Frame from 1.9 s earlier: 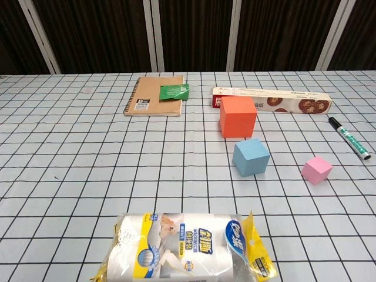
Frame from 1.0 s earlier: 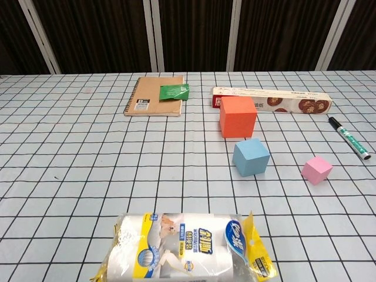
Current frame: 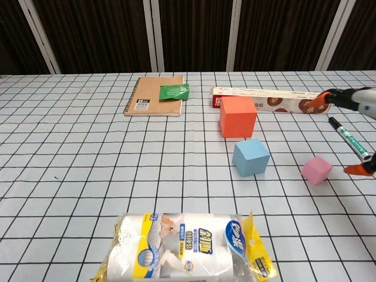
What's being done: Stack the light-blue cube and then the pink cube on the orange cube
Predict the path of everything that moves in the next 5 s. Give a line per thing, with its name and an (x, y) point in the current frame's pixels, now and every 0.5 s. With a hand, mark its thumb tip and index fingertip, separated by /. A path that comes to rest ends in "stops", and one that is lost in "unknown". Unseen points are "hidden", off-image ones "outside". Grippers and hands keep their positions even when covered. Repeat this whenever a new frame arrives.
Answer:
light-blue cube: (251, 157) (251, 157) (251, 157) (251, 157) (252, 158) (255, 158) (257, 148) (267, 110) (251, 91) (234, 90) (229, 87)
robot hand with orange fingertips: (345, 170)/(311, 105) (278, 174)/(253, 125) (256, 166)/(237, 127) (257, 169)/(240, 135) (256, 171)/(239, 142) (261, 168)/(248, 142) (263, 157)/(252, 131) (272, 116)/(262, 92) (255, 96)/(247, 74) (236, 94)/(228, 73) (231, 91)/(223, 71)

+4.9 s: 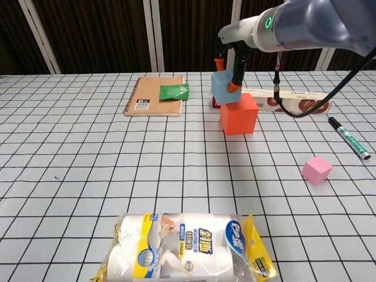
light-blue cube: (227, 87) (236, 88) (237, 89) stops
robot hand with orange fingertips: (229, 90)/(221, 71) (239, 91)/(231, 72) (239, 92)/(231, 74) (239, 94)/(232, 75) (241, 94)/(234, 76) (241, 93)/(233, 74) (241, 94)/(234, 75) (241, 95)/(234, 76) (238, 93)/(231, 75) stops

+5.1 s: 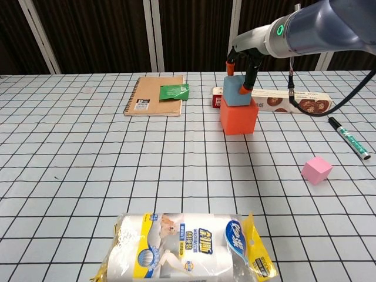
robot hand with orange fingertips: (240, 92)/(230, 75) (245, 97)/(230, 76) (256, 99)/(235, 67) (314, 114)/(286, 76) (340, 141)/(304, 102) (348, 166)/(310, 130) (342, 177)/(309, 148) (331, 182)/(308, 160) (327, 177)/(310, 159) (323, 175)/(309, 160) (323, 174)/(310, 159)

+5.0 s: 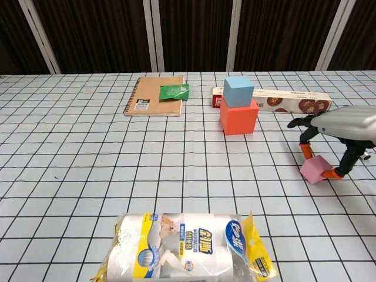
pink cube: (316, 169) (313, 141) (291, 75) (269, 59) (250, 68) (236, 69) (237, 71) (241, 72) stops
robot hand with orange fingertips: (323, 174)/(310, 159) (319, 145)/(307, 130) (295, 76)/(286, 63) (270, 58)/(263, 47) (251, 68)/(244, 58) (236, 69)/(230, 59) (238, 71)/(232, 61) (242, 72)/(236, 61) (244, 73)/(238, 62) (244, 71)/(236, 62) (247, 73)/(235, 63)

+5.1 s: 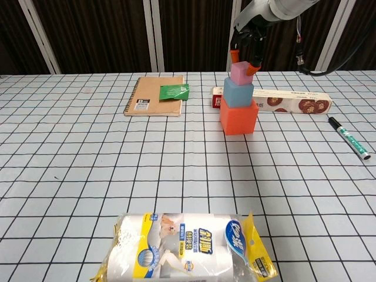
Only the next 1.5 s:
robot hand with orange fingertips: (247, 74)/(236, 63) (264, 75)/(239, 45) outside outside

